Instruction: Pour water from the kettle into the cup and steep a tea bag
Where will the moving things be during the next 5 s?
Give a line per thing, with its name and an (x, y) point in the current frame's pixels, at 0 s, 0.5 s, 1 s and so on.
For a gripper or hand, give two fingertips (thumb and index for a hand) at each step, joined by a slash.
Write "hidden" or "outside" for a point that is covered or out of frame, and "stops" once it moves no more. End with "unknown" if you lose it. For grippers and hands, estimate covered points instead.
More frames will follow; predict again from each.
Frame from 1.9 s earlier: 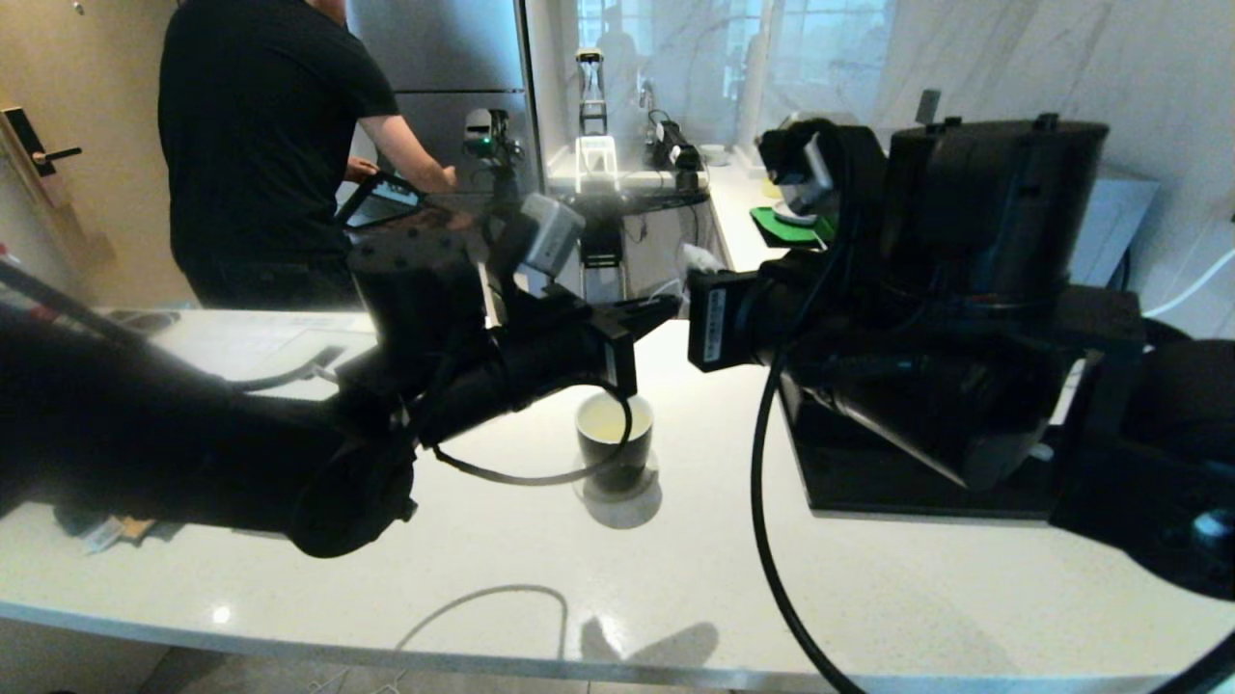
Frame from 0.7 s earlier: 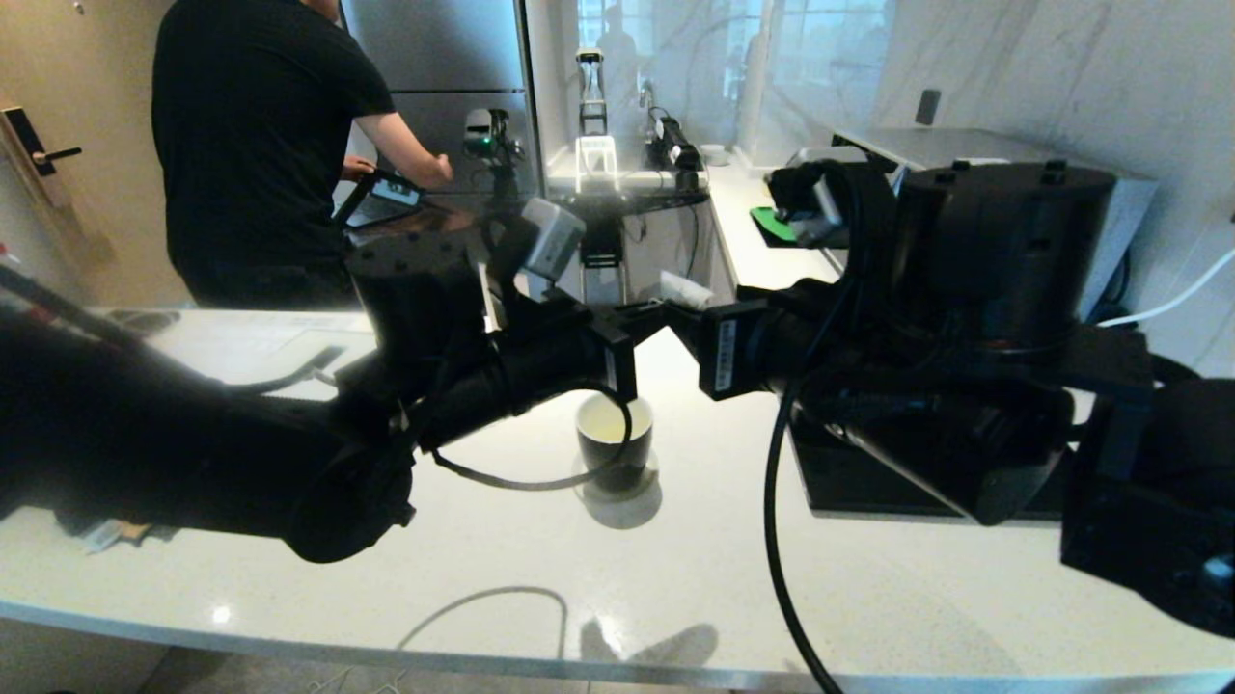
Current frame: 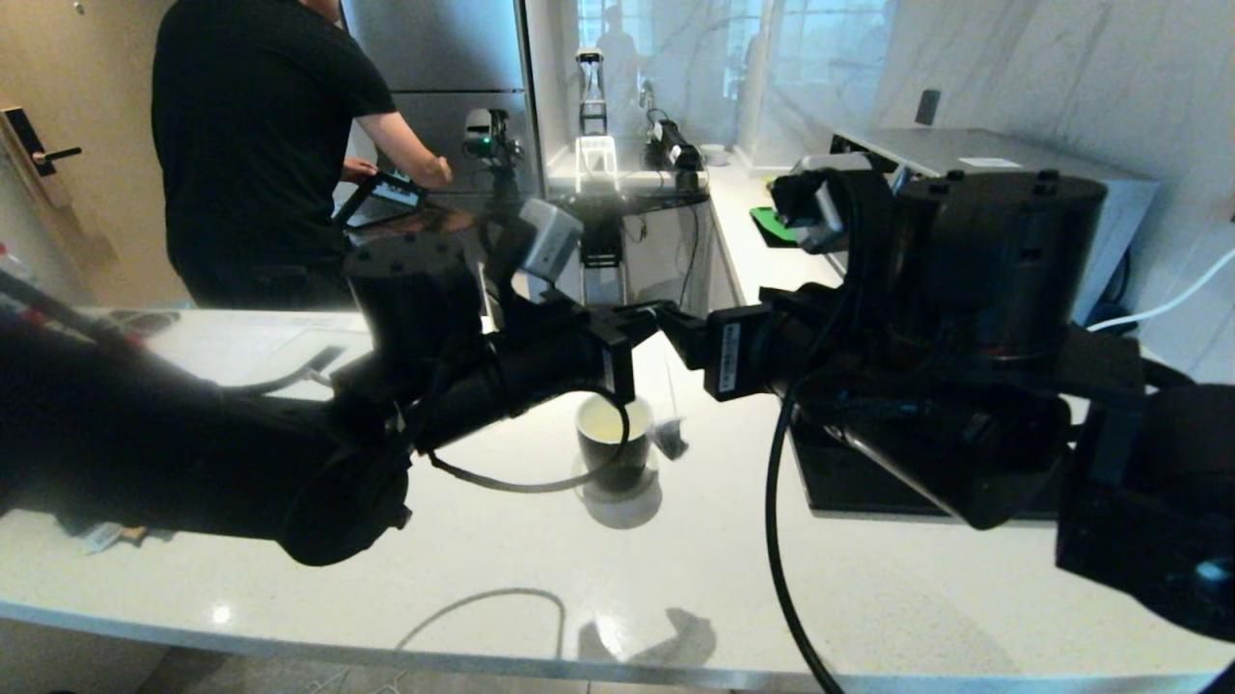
tea bag: (668, 440) (673, 449) (671, 454) (669, 459) (658, 451) (659, 453) (625, 424) (634, 429) (632, 430) (638, 438) (647, 425)
hand on the right: (442, 160)/(453, 170) (442, 160)/(453, 171) (443, 160)/(454, 172) (445, 160)/(455, 172) (444, 157)/(454, 169) (438, 147)/(450, 157) (434, 139)/(444, 150) (398, 121)/(408, 121) (365, 152)/(376, 160) (340, 179)/(351, 195) (341, 180)/(351, 196)
robot's left gripper: (672, 307)/(674, 308) (670, 306)/(672, 307) (664, 317)/(666, 318) (663, 316)/(664, 317) (662, 316)/(664, 317) (664, 316)/(666, 317) (662, 321)/(664, 322) (661, 321)/(663, 322) (661, 324)/(663, 325) (649, 318)/(651, 319) (628, 290)/(630, 290)
robot's right gripper: (664, 308)/(771, 293) (665, 307)/(778, 292) (711, 268)/(829, 260) (839, 219)/(966, 207) (930, 220)/(1021, 215) (1091, 211)/(1095, 211) outside outside outside outside outside

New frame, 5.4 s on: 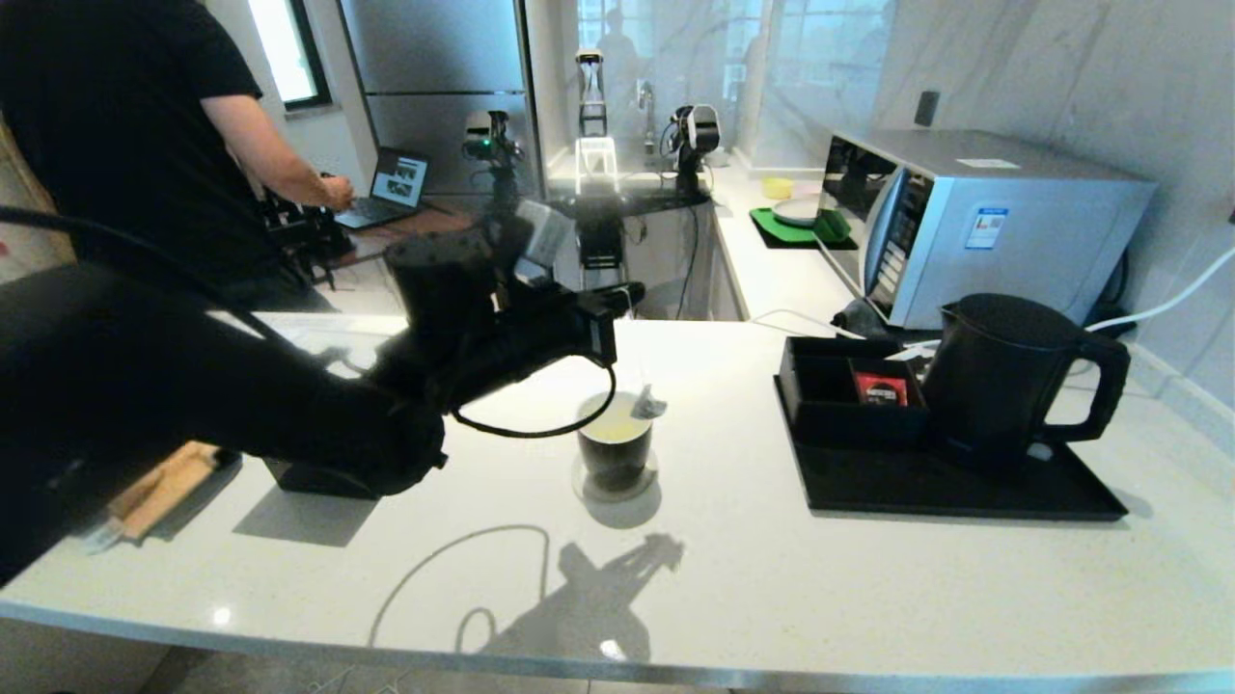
tea bag: (648, 405) (630, 419) (626, 430) hidden hidden (624, 429) (624, 407) (618, 396) (616, 418) hidden hidden
hand on the right: (342, 181)/(351, 197) (340, 179)/(351, 195) (340, 174)/(351, 186) (373, 232)/(385, 242) (436, 282)/(447, 290) (633, 217)/(639, 227) (723, 184)/(728, 190) (727, 190)/(720, 198) outside outside outside
robot's left gripper: (638, 288)/(640, 288) (640, 316)/(641, 316) (633, 331)/(635, 332) (635, 349)/(637, 350) (635, 357)/(637, 358) (632, 336)/(634, 336) (628, 300)/(629, 301) (623, 290)/(625, 290) (623, 323)/(625, 323) (620, 365)/(621, 366) (622, 372)/(623, 373)

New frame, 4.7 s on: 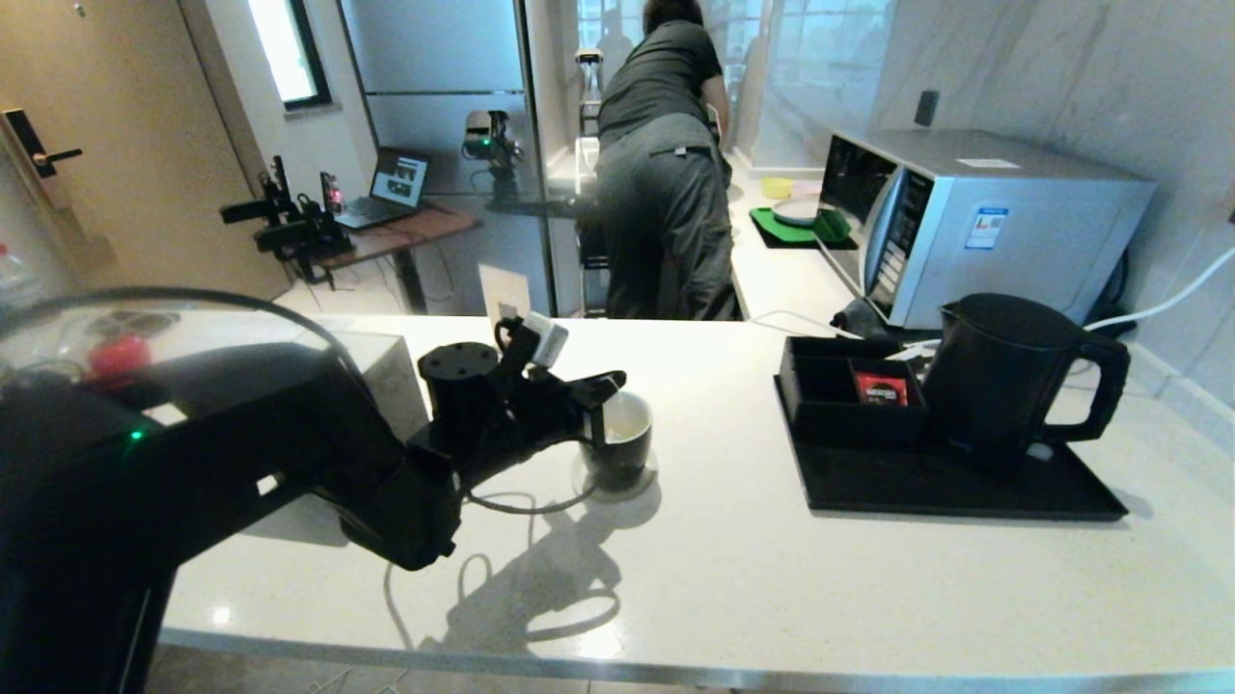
tea bag: hidden hidden (619, 430) (613, 412) (606, 393) hidden hidden hidden (612, 432) (591, 428) (563, 423)
hand on the right: outside outside (720, 93)/(712, 96) (773, 125)/(773, 132) (826, 158)/(834, 168) (813, 150)/(822, 161) (800, 143)/(810, 154) (752, 139)/(746, 150) (632, 224)/(622, 234) (666, 235)/(662, 244) (756, 218)/(763, 228)
robot's left gripper: (620, 374)/(622, 375) (622, 363)/(624, 363) (618, 334)/(620, 334) (614, 281)/(616, 282) (613, 284)/(615, 285) (615, 347)/(617, 348) (618, 391)/(620, 392) (618, 380)/(619, 381) (615, 343)/(617, 344) (602, 309)/(604, 309) (568, 306)/(570, 307)

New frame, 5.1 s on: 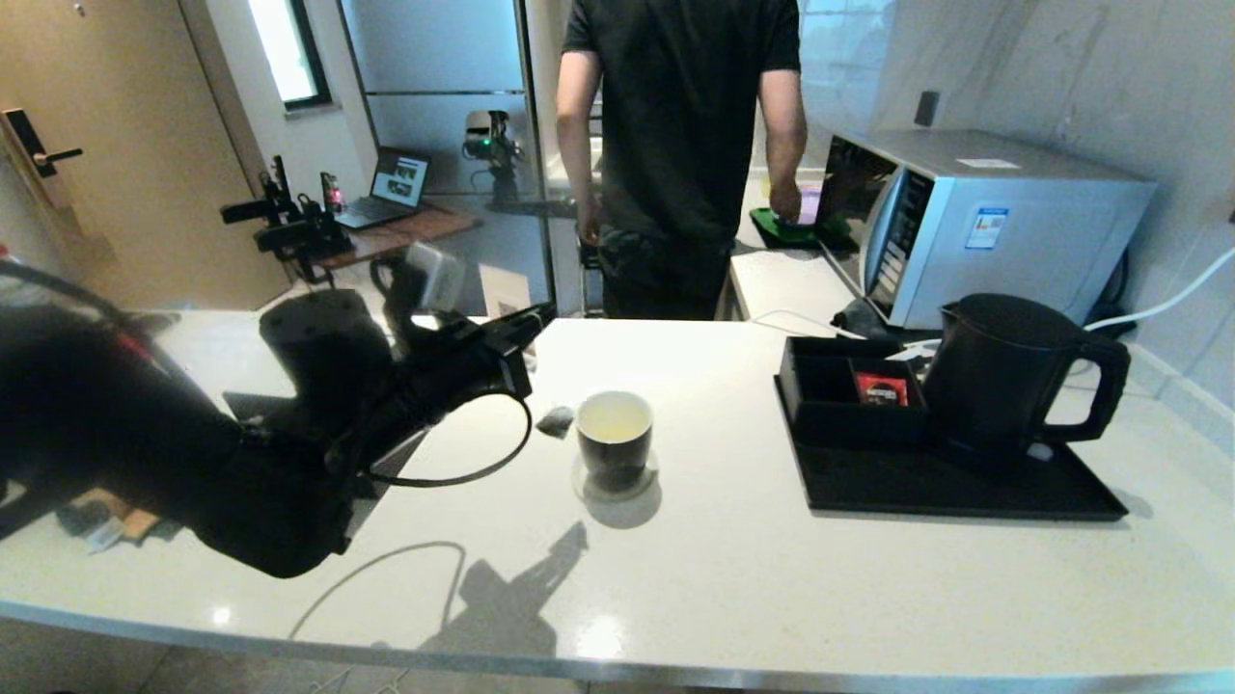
tea bag: (556, 422) (531, 415) (493, 404) (478, 382) (441, 337) (382, 325) (354, 332) (347, 342) (334, 353) (328, 357) (324, 360)
hand on the right: (780, 214)/(789, 224) (782, 214)/(791, 224) outside outside outside outside outside (351, 248)/(348, 263) (292, 272)/(295, 288) (286, 255)/(293, 264) (289, 231)/(300, 233)
robot's left gripper: (552, 308)/(554, 308) (527, 316)/(528, 316) (493, 301)/(495, 302) (453, 266)/(454, 266) (406, 216)/(408, 216) (374, 215)/(376, 216) (332, 216)/(333, 216) (304, 233)/(306, 233) (293, 247)/(295, 247) (289, 259)/(290, 259) (286, 275)/(287, 275)

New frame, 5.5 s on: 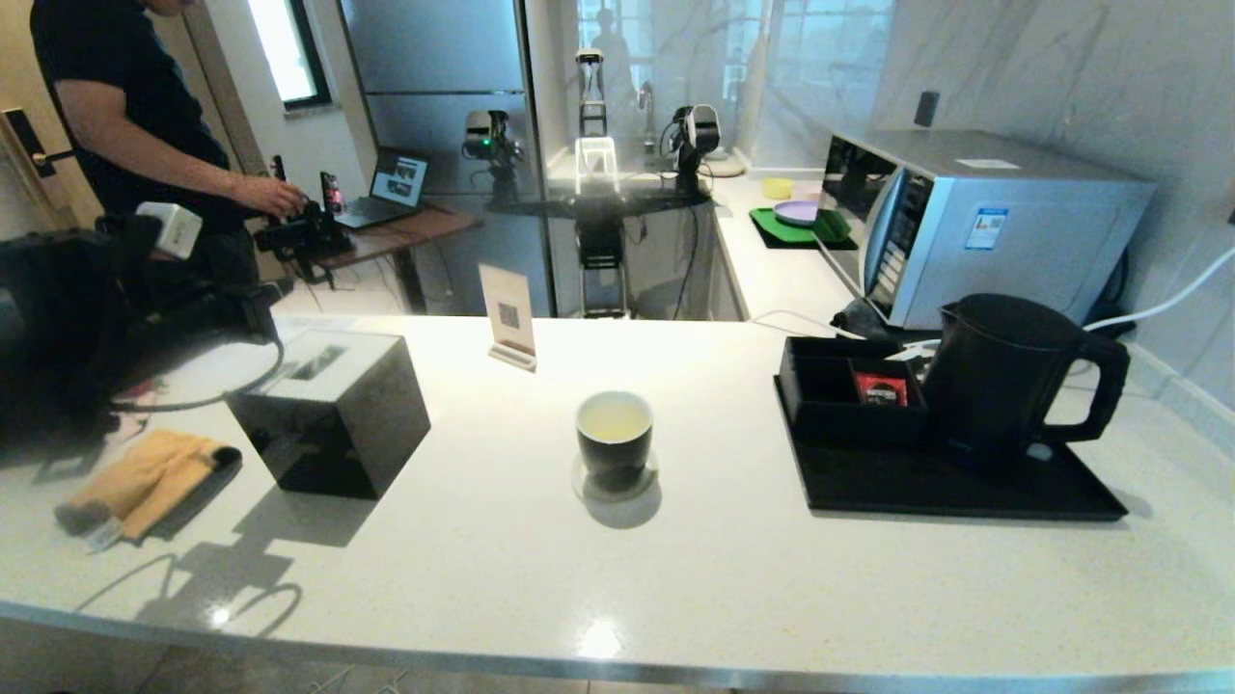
hand on the right: (291, 208)/(307, 204) (335, 197)/(348, 194) (234, 258)/(243, 270) outside (152, 206)/(162, 218) (154, 185)/(169, 209) (162, 163)/(180, 186) (172, 137)/(197, 154) (183, 143)/(204, 154) (158, 187)/(178, 198) (121, 209)/(144, 217)
robot's left gripper: (291, 287)/(292, 287) (295, 293)/(297, 293) (277, 290)/(320, 292) (265, 289)/(329, 291) (265, 297)/(336, 300) (262, 299)/(336, 302) (260, 299)/(335, 302) (249, 284)/(328, 288) (238, 281)/(306, 286) (249, 255)/(252, 255) (228, 252)/(230, 252)

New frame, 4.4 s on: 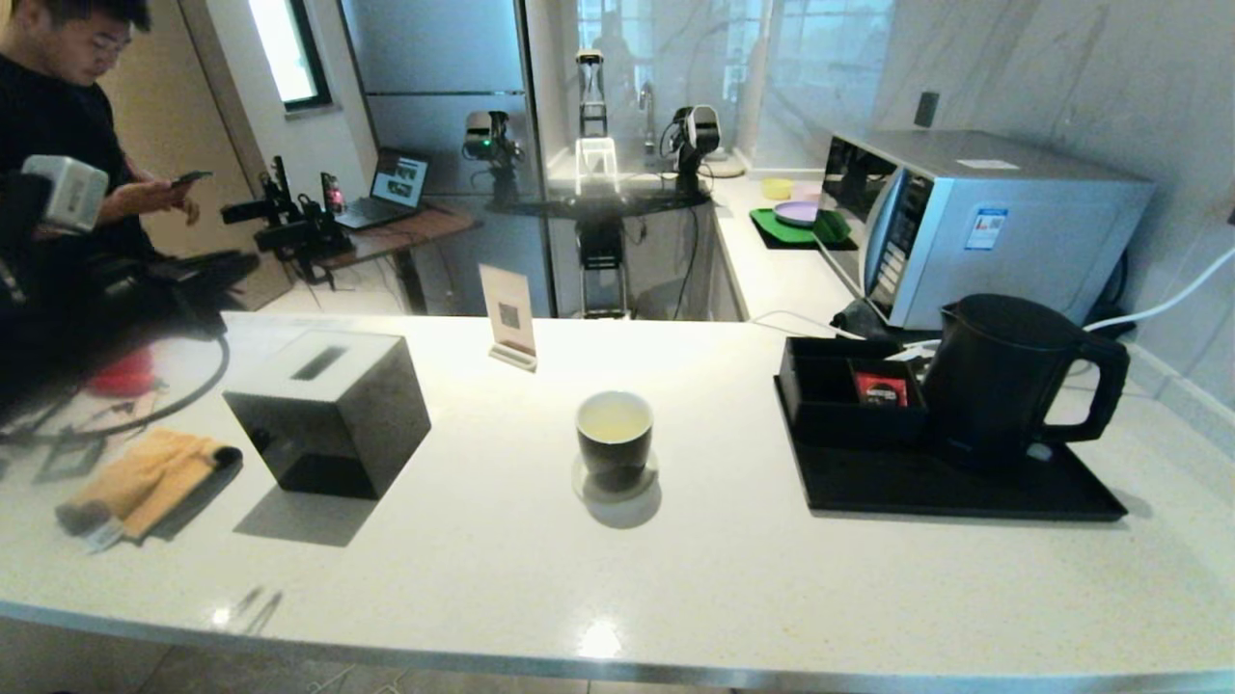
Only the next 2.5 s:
hand on the right: (166, 183)/(185, 195) (128, 205)/(150, 214) (101, 207)/(121, 213) (90, 203)/(108, 209) (77, 232)/(87, 242) (79, 235)/(91, 247)
robot's left gripper: (245, 260)/(260, 261) (236, 247)/(238, 247) (215, 388)/(218, 388) (142, 608)/(146, 609) outside outside

